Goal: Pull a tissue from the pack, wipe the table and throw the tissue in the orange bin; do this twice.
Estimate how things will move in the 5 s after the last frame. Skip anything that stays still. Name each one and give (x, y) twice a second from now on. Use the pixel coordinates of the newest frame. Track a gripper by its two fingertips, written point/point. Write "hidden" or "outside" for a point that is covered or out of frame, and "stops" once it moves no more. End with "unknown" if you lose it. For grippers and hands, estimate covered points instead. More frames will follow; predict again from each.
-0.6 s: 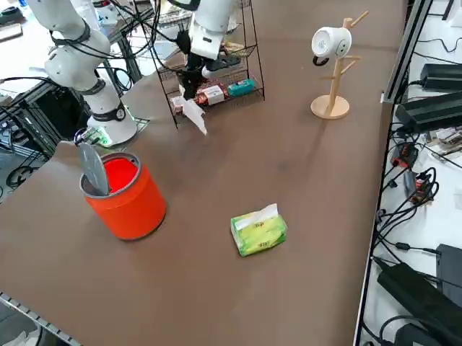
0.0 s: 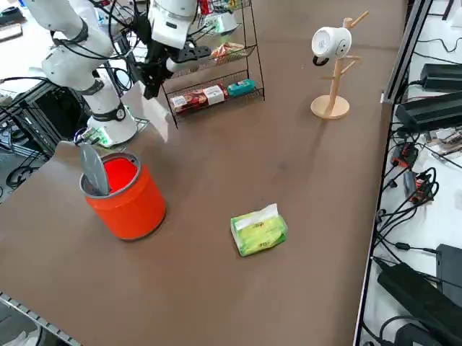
white tissue: (155, 115) (133, 125) (111, 134) (104, 147) (111, 163) (117, 180) hidden hidden hidden hidden hidden
gripper: (150, 96)/(150, 96) (119, 107)/(119, 107) (101, 112)/(102, 112) (104, 129)/(104, 129) (116, 144)/(116, 144) (112, 154)/(124, 148) (110, 151)/(135, 139) (136, 128)/(162, 112) (169, 96)/(191, 75) (201, 54)/(217, 35) (215, 35)/(227, 18)

